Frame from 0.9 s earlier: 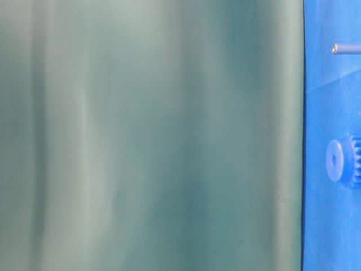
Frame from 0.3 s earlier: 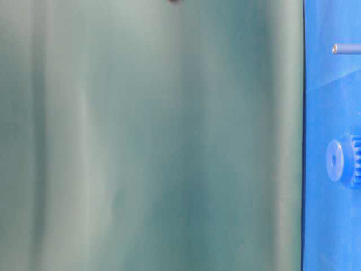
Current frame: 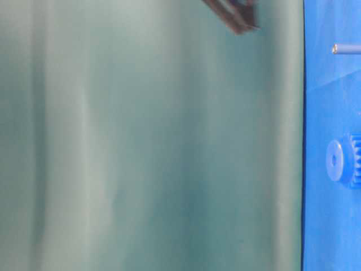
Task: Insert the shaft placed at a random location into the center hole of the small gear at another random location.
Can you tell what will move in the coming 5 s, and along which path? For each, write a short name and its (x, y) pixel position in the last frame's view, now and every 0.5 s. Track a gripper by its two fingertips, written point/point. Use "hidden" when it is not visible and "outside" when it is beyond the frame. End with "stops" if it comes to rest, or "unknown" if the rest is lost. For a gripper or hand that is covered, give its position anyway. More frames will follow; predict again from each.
light blue shaft: (351, 49) (351, 49) (351, 49) (330, 50) (309, 51) (296, 72) (294, 123) (294, 165) (299, 167) (308, 167) (302, 167)
black robot gripper: (255, 29)/(239, 34) (337, 53)/(316, 51) (345, 55)/(328, 54) (320, 56)/(308, 54) (295, 57)/(288, 55) (280, 79)/(276, 77) (279, 130)/(276, 128) (280, 172)/(278, 169) (285, 175)/(282, 172) (294, 175)/(291, 172) (288, 175)/(285, 172)

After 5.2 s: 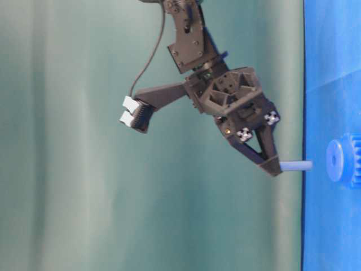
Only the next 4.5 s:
light blue shaft: (292, 166) (313, 167) (318, 167) (309, 165) (304, 163) (329, 161) (347, 161) (348, 162) stops
black robot gripper: (278, 174)/(275, 171) (298, 176)/(296, 173) (303, 176)/(300, 173) (294, 173)/(291, 170) (289, 171)/(286, 168) (314, 170)/(311, 167) (333, 169)/(329, 166) (325, 171)/(322, 167) (296, 174)/(290, 168) (280, 176)/(273, 169)

